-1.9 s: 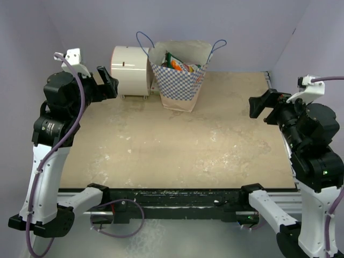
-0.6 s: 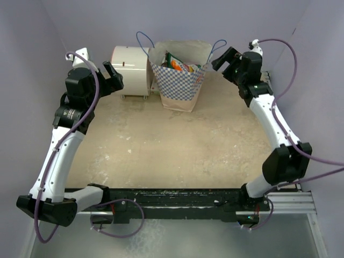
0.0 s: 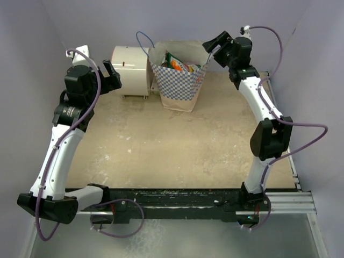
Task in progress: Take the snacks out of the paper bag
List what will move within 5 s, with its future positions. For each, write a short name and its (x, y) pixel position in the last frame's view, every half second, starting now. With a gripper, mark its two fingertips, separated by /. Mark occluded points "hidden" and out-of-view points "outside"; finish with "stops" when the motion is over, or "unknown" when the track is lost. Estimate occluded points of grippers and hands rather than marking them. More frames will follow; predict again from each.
blue checkered paper bag: (180, 75) (180, 75) (180, 76) (192, 95) (216, 130) (221, 136) (221, 136) (221, 136) (220, 136) (196, 117) (147, 111)
brown potato chip bag: (169, 70) (169, 70) (170, 70) (183, 85) (204, 120) (209, 126) (209, 126) (210, 126) (210, 126) (183, 108) (136, 104)
green snack bag: (176, 69) (176, 69) (177, 70) (191, 87) (215, 121) (219, 127) (220, 127) (220, 127) (220, 127) (195, 109) (146, 106)
orange snack packet: (180, 70) (180, 70) (181, 72) (197, 91) (218, 127) (223, 134) (224, 135) (224, 135) (224, 134) (198, 115) (151, 111)
purple snack packet: hidden hidden hidden hidden (238, 135) (240, 137) (240, 137) (240, 138) (240, 138) (213, 115) (166, 109)
robot's left gripper: (97, 79)/(118, 74) (94, 77)/(115, 72) (94, 81)/(115, 75) (102, 91)/(121, 87) (138, 100)/(149, 93) (175, 95)/(185, 92) (195, 93)/(201, 92) (204, 86)/(206, 86) (200, 79)/(200, 79) (165, 71)/(165, 71) (113, 68)/(113, 68)
robot's right gripper: (204, 45)/(214, 54) (203, 45)/(206, 48) (207, 58)/(207, 58) (219, 87)/(219, 87) (244, 124)/(244, 124) (252, 131)/(252, 131) (256, 130)/(257, 130) (256, 129)/(257, 129) (258, 122)/(259, 123) (222, 98)/(223, 98) (151, 91)/(152, 91)

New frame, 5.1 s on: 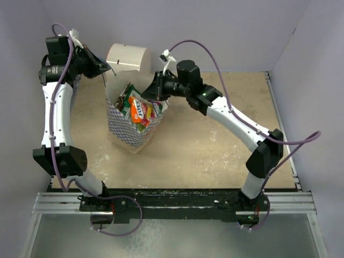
blue checkered paper bag: (133, 110) (140, 114) (144, 115) (145, 115) stops
brown potato chip bag: (123, 103) (127, 109) (131, 111) (132, 112) stops
green snack bag: (132, 105) (140, 112) (145, 115) (146, 115) stops
orange snack packet: (138, 111) (144, 118) (150, 121) (151, 121) (152, 122) (153, 123) stops
robot's left gripper: (110, 66)/(110, 66) (126, 70)/(126, 70) (140, 78)/(140, 78) (141, 83)/(141, 83) stops
robot's right gripper: (142, 94)/(143, 94) (160, 114)/(161, 114) (183, 128)/(194, 125) (182, 102)/(197, 90) (157, 112)/(157, 94) (148, 108)/(145, 96) (142, 108)/(139, 99) (141, 111)/(138, 100) (140, 108)/(138, 100) (138, 108)/(135, 99) (141, 111)/(136, 99)

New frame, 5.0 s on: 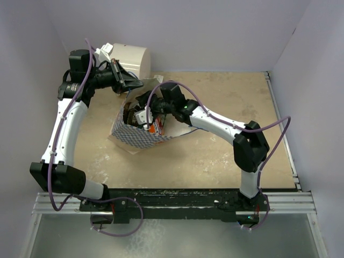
brown potato chip bag: (133, 114) (134, 113) (138, 107) (143, 100) (172, 84) (213, 93) (226, 137) (202, 143) (203, 144) (203, 144) (212, 131)
robot's left gripper: (143, 83)/(143, 83) (143, 83)/(143, 83) (142, 83)/(142, 83) (140, 82)/(140, 82) (137, 81)/(137, 81) stops
robot's right gripper: (141, 111)/(136, 99) (140, 106)/(140, 106) (139, 98)/(139, 98) (144, 88)/(144, 88) (181, 51)/(181, 51) (237, 65)/(237, 65) (238, 103)/(238, 103) (223, 112)/(228, 113) (227, 129)/(238, 135) (225, 137)/(235, 141) (239, 121)/(239, 121)

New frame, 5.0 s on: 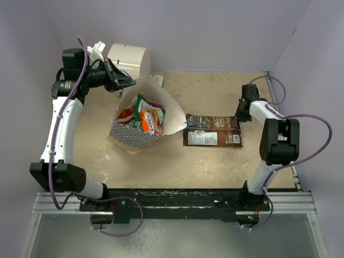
blue checkered paper bag: (145, 115) (148, 117) (149, 119) stops
brown potato chip bag: (213, 131) (218, 125) (221, 121) stops
green snack bag: (146, 114) (149, 115) (151, 115) (152, 116) (152, 116) (152, 117) (152, 115) (157, 106) (180, 91) (215, 83) (243, 98)
orange snack packet: (150, 122) (153, 123) (155, 124) (156, 124) (156, 126) (157, 127) (159, 128) (168, 128) stops
red chip bag: (128, 116) (132, 114) (136, 113) (138, 113) (138, 113) stops
robot's left gripper: (135, 81)/(135, 81) (140, 84)/(140, 84) (144, 87)/(144, 87) (146, 88)/(146, 88) (145, 85)/(145, 85) (145, 82)/(145, 82) (145, 82)/(145, 82) (143, 83)/(143, 83) (142, 85)/(142, 85) stops
robot's right gripper: (240, 120)/(240, 120) (248, 107)/(259, 111) (207, 86)/(220, 88) (158, 110)/(170, 110) (146, 106)/(155, 108) (145, 110)/(152, 111) (148, 110)/(148, 110) (157, 93)/(157, 93) (183, 77)/(183, 77) (223, 61)/(223, 61) (256, 100)/(256, 100)

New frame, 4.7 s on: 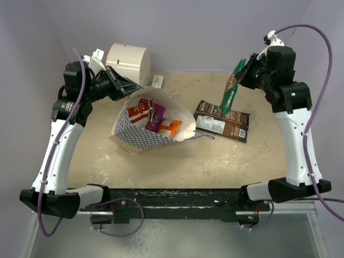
brown potato chip bag: (221, 121) (221, 121) (221, 121) (221, 121) (220, 123) (217, 122) (213, 122) stops
green snack bag: (232, 87) (253, 107) (249, 115) (239, 116) (233, 116) (226, 116) (218, 116) (217, 116) (216, 116) (215, 117) (211, 119)
robot's right gripper: (237, 75)/(237, 75) (264, 102)/(264, 102) (243, 103)/(243, 103) (227, 107)/(227, 107) (217, 107)/(217, 107) (203, 107)/(204, 108) (192, 100)/(202, 107) (235, 104)/(245, 112) (232, 113)/(237, 117) (235, 111)/(235, 111) (225, 116)/(225, 117)

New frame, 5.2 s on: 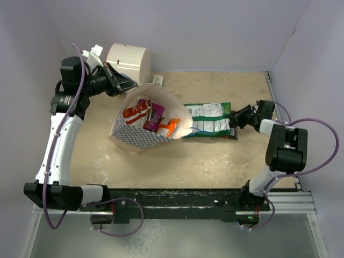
blue checkered paper bag: (149, 118) (149, 119) (149, 120) (147, 123) (143, 128) (143, 128) (143, 128) (140, 126) (123, 125) (130, 133) (134, 139)
orange snack packet: (167, 127) (168, 127) (168, 127) (167, 128) (163, 131) (163, 131) (163, 131) (158, 133) (132, 142) (141, 146) (144, 148)
red chip bag: (137, 114) (139, 114) (138, 114) (137, 116) (135, 118) (136, 118) (135, 118) (134, 116) (126, 111) (131, 122) (136, 126)
purple snack packet: (152, 114) (153, 114) (152, 115) (150, 116) (144, 119) (144, 119) (144, 119) (143, 120) (136, 122) (141, 123) (144, 124)
robot's left gripper: (136, 83)/(136, 83) (135, 84)/(135, 84) (136, 85)/(136, 85) (128, 81)/(128, 81) (122, 78)/(122, 78) (126, 77)/(126, 77) (124, 81)/(124, 81) (128, 74)/(128, 74) (130, 81)/(130, 81) (139, 101)/(139, 101) (156, 103)/(156, 103)
robot's right gripper: (226, 117)/(226, 117) (230, 116)/(230, 118) (234, 96)/(244, 101) (182, 112)/(189, 116) (157, 127)/(163, 130) (161, 122)/(170, 123) (198, 123)/(203, 123) (173, 134)/(176, 134) (151, 136)/(154, 137) (172, 130)/(180, 129) (185, 124)/(198, 119)

